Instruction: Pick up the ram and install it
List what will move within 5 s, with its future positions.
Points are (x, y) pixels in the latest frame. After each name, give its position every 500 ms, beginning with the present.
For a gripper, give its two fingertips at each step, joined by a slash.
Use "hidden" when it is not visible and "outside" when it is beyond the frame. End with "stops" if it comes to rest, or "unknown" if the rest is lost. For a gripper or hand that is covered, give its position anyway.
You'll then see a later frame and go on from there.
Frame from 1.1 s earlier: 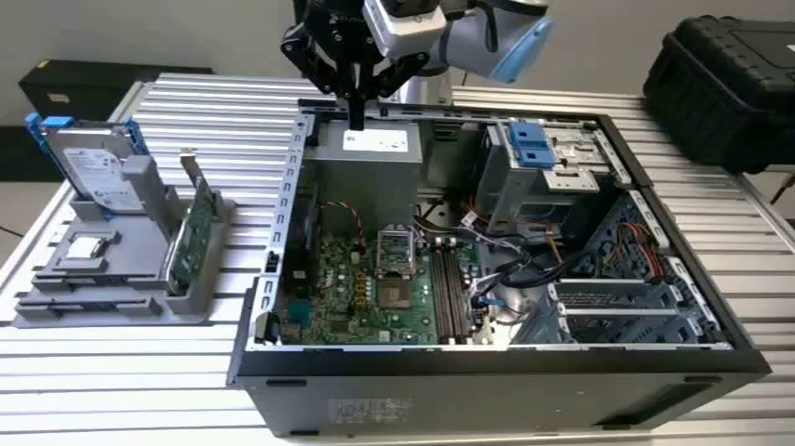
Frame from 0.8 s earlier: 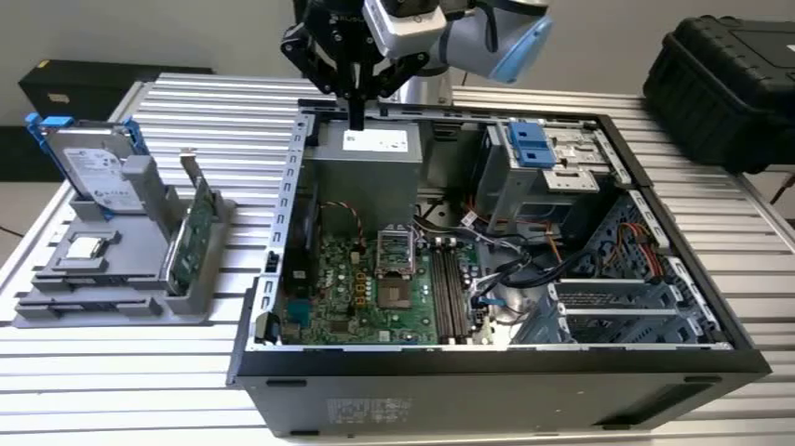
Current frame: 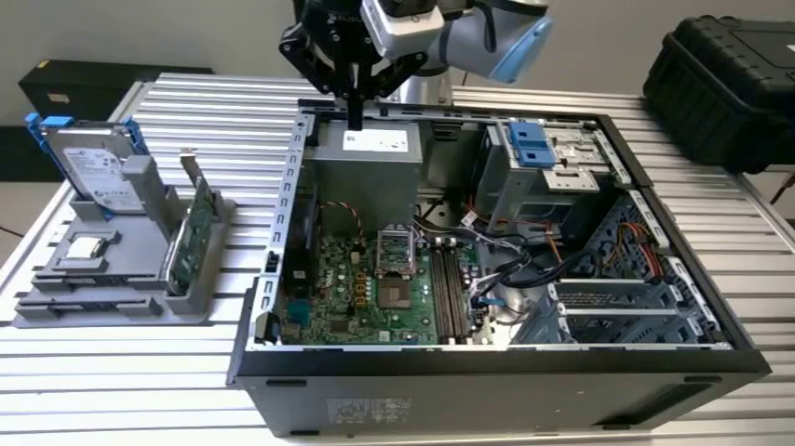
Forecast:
gripper: (356, 125)/(356, 125) (352, 125)/(352, 125) (346, 125)/(346, 125) (342, 125)/(342, 125) (338, 125)/(338, 125) (334, 125)/(334, 125) (330, 125)/(330, 125) (327, 125)/(327, 125) (323, 124)/(323, 124) (319, 124)/(319, 124) (315, 124)/(315, 124)

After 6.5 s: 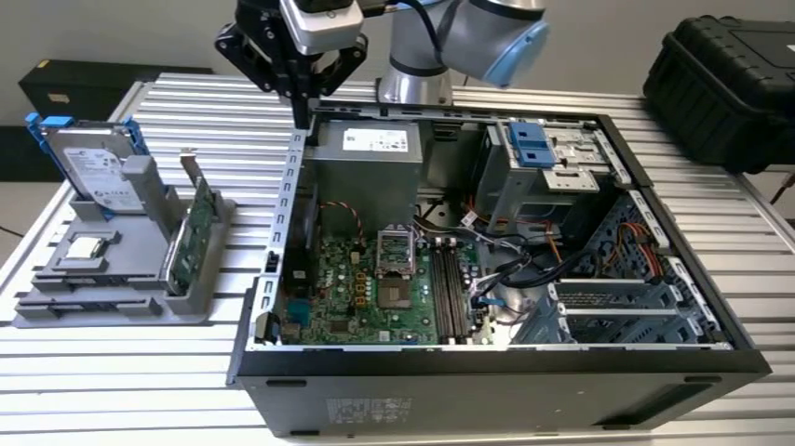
gripper: (305, 124)/(305, 124) (301, 124)/(301, 124) (298, 124)/(298, 124) (295, 124)/(295, 124) (291, 124)/(291, 124) (288, 123)/(288, 123) (284, 123)/(284, 123) (280, 123)/(280, 123) (276, 123)/(276, 123) (273, 123)/(273, 123) (269, 123)/(269, 123)

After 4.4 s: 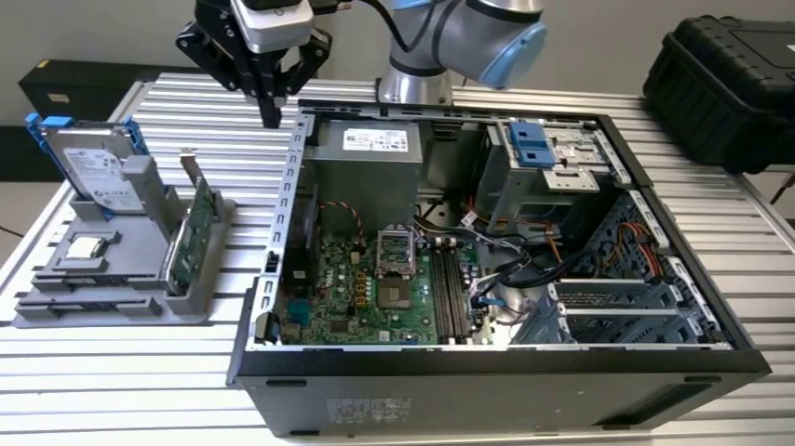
gripper: (273, 123)/(273, 123) (270, 123)/(270, 123) (267, 123)/(267, 123) (264, 123)/(264, 123) (261, 123)/(261, 123) (258, 123)/(258, 123) (255, 123)/(255, 123) (252, 122)/(252, 122) (248, 122)/(248, 122) (245, 122)/(245, 122) (240, 122)/(240, 122)

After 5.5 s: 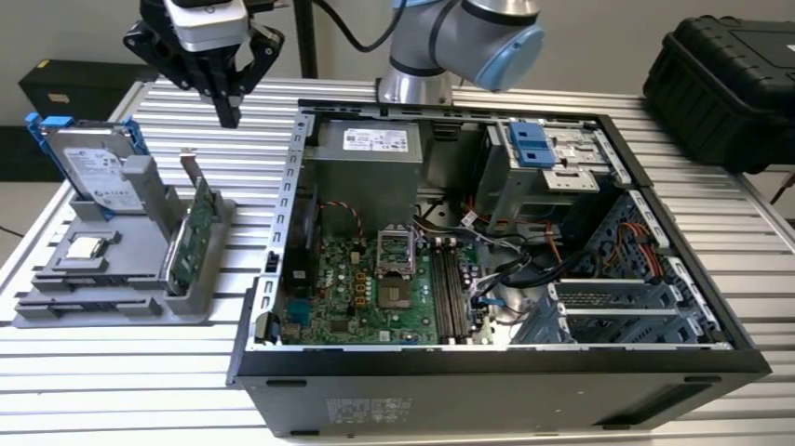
gripper: (232, 122)/(232, 122) (226, 122)/(226, 122) (220, 122)/(220, 122) (215, 123)/(215, 123) (210, 123)/(210, 123) (205, 123)/(205, 123) (200, 123)/(200, 123) (195, 123)/(195, 123) (189, 123)/(189, 123) (182, 124)/(182, 124) (175, 124)/(175, 124)

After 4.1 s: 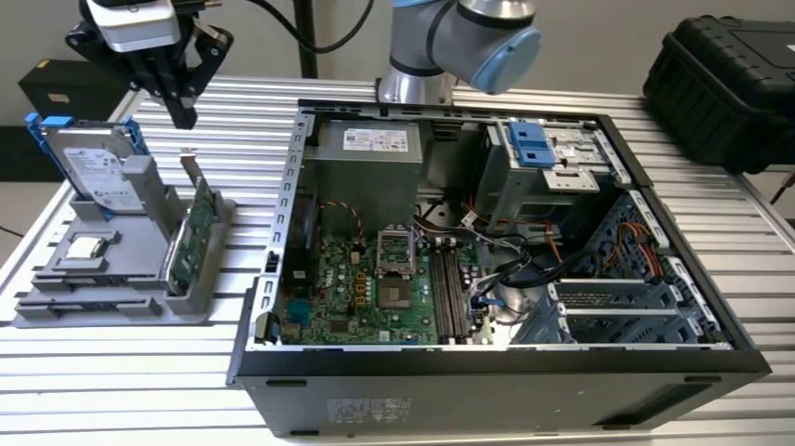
gripper: (188, 123)/(188, 123) (181, 124)/(181, 124) (174, 124)/(174, 124) (167, 125)/(167, 125) (160, 125)/(160, 125) (153, 125)/(153, 125) (145, 126)/(145, 126) (133, 127)/(133, 127) (123, 129)/(123, 129) (111, 129)/(111, 129) (101, 129)/(101, 129)

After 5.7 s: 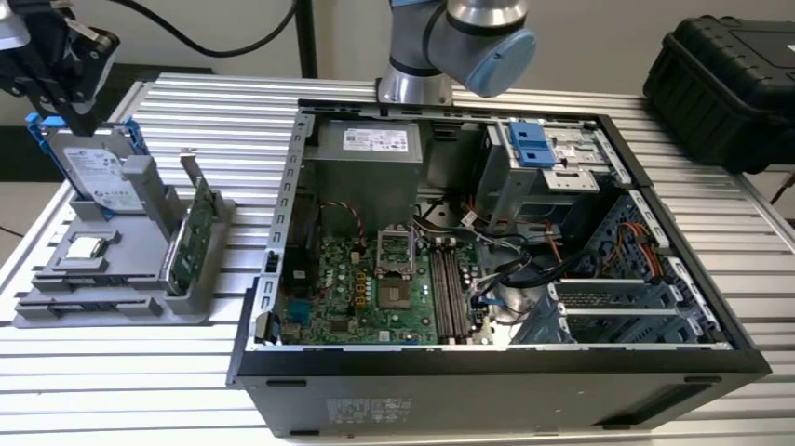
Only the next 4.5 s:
gripper: (88, 129)/(88, 129) (79, 130)/(79, 130) (68, 130)/(68, 130) (59, 130)/(59, 130) (50, 130)/(50, 130) (42, 130)/(42, 130) (35, 130)/(35, 130) (28, 130)/(28, 130) stops

